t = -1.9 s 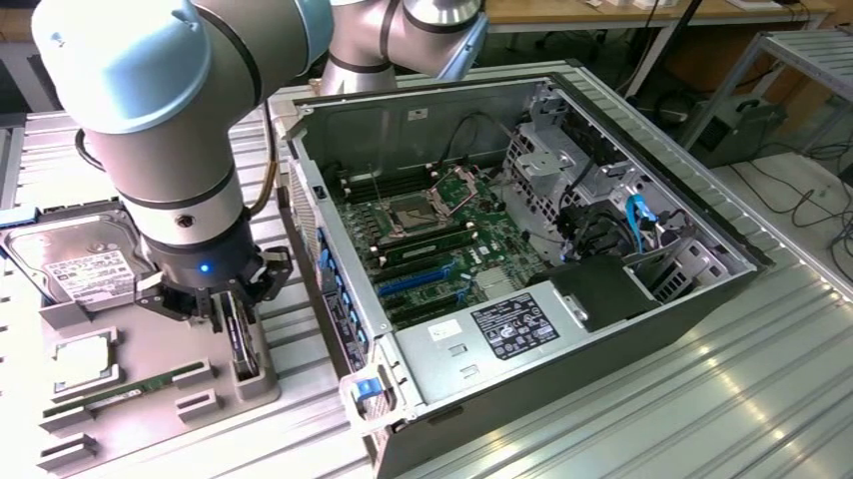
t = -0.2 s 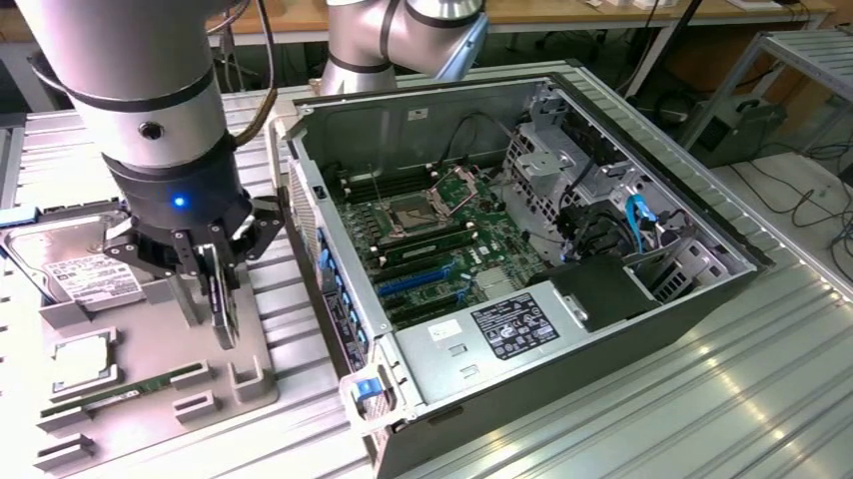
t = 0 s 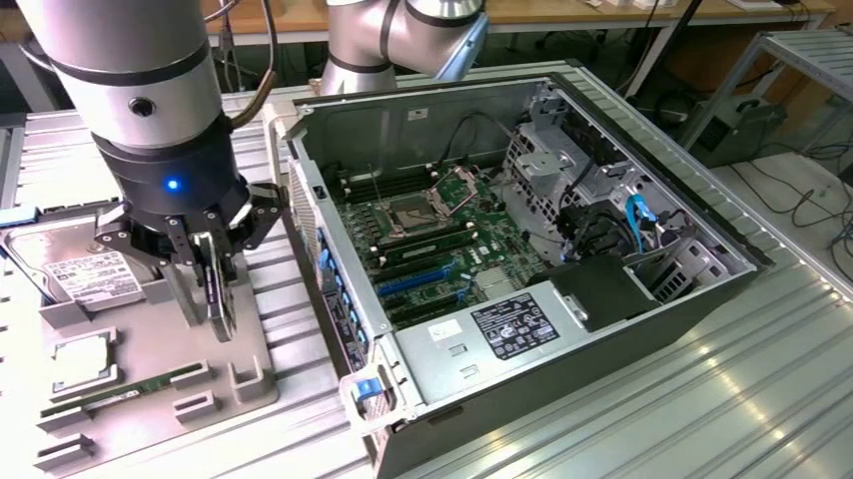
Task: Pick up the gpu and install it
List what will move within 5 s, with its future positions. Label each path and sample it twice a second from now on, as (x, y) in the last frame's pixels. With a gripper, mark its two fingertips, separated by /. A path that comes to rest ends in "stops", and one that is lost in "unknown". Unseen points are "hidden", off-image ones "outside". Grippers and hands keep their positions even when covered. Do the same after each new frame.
graphics card: (213, 278) (211, 273) (210, 268) (208, 262) (206, 257) (204, 250) (203, 242) (200, 233) (197, 225) (195, 216) (193, 209)
gripper: (229, 276)/(209, 280) (227, 271)/(206, 275) (226, 266)/(205, 271) (225, 262)/(203, 266) (223, 257)/(201, 261) (221, 251)/(199, 255) (219, 243)/(196, 247) (216, 235)/(193, 239) (213, 227)/(190, 231) (210, 217)/(186, 221) (208, 209)/(183, 213)

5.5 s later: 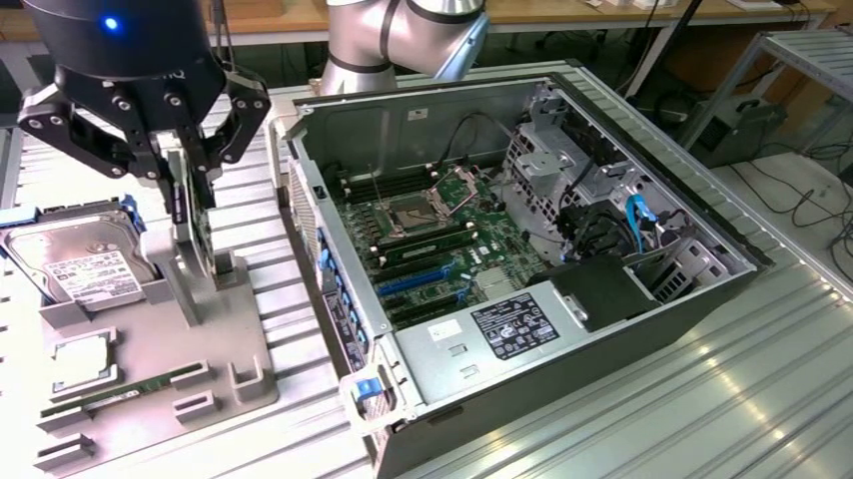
graphics card: (191, 201) (188, 192) (186, 185) (184, 178) (183, 176) (183, 174) (195, 171) (206, 169) (216, 168) (226, 166) (237, 164)
gripper: (205, 201)/(180, 205) (203, 195)/(178, 199) (202, 191)/(176, 196) (199, 184)/(173, 188) (199, 181)/(172, 185) (199, 181)/(172, 185) (211, 179)/(184, 183) (223, 177)/(197, 181) (232, 175)/(206, 180) (242, 174)/(217, 178) (251, 172)/(226, 176)

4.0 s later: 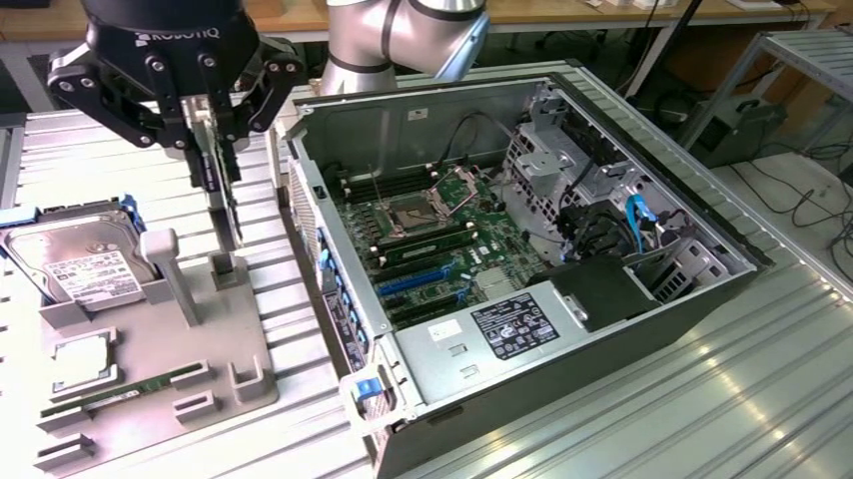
graphics card: (216, 168) (226, 166) (237, 164) (247, 163) (258, 161) (266, 160) (274, 159) (282, 158) (290, 157) (299, 156) (308, 155)
gripper: (232, 175)/(206, 180) (242, 174)/(217, 178) (251, 172)/(226, 176) (259, 171)/(234, 175) (265, 170)/(241, 174) (272, 168)/(248, 172) (280, 167)/(256, 171) (287, 166)/(264, 170) (296, 164)/(273, 168) (304, 163)/(282, 167) (314, 161)/(291, 165)

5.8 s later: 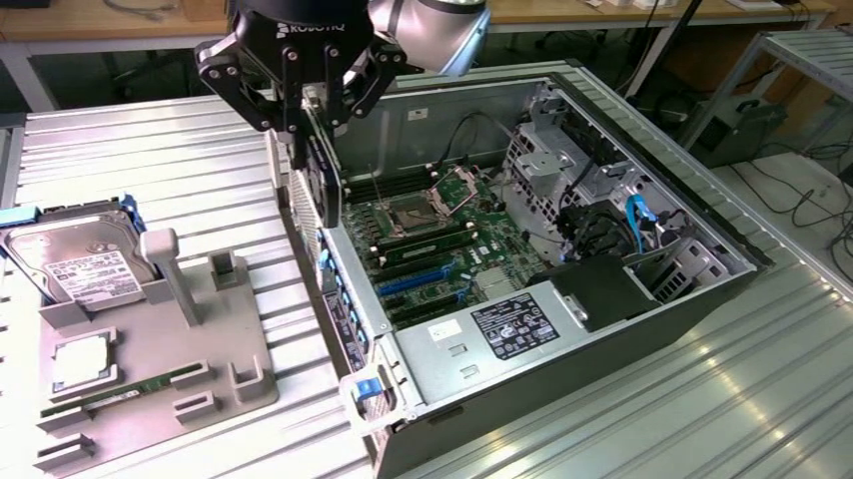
graphics card: (320, 153) (327, 152) (335, 151) (341, 150) (348, 149) (355, 148) (361, 147) (367, 146) (375, 145) (385, 144) (395, 142)
gripper: (324, 159)/(302, 163) (331, 158)/(309, 162) (337, 157)/(316, 161) (343, 156)/(322, 160) (349, 155)/(328, 159) (355, 154)/(335, 158) (362, 153)/(341, 157) (366, 152)/(346, 156) (375, 151)/(355, 154) (383, 150)/(363, 153) (393, 148)/(373, 151)

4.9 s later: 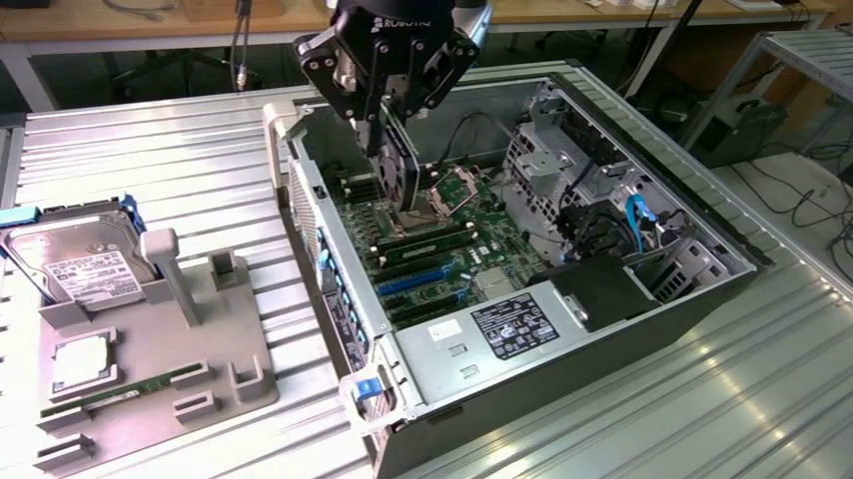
graphics card: (393, 142) (402, 141) (411, 140) (420, 138) (430, 137) (440, 135) (449, 134) (457, 133) (468, 132) (478, 130) (488, 129)
gripper: (390, 148)/(370, 152) (399, 147)/(380, 150) (409, 145)/(390, 148) (419, 144)/(401, 147) (427, 142)/(409, 145) (437, 140)/(420, 143) (445, 139)/(428, 142) (455, 137)/(438, 140) (467, 135)/(450, 138) (477, 134)/(460, 136) (486, 132)/(469, 135)

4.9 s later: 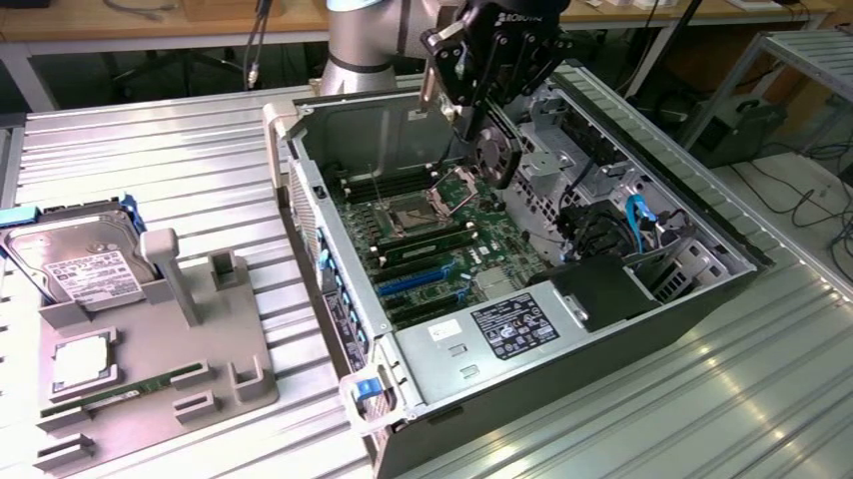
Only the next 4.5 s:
graphics card: (486, 129) (496, 127) (508, 124) stops
gripper: (484, 133)/(467, 135) (494, 131)/(478, 133) (511, 128)/(496, 130) stops

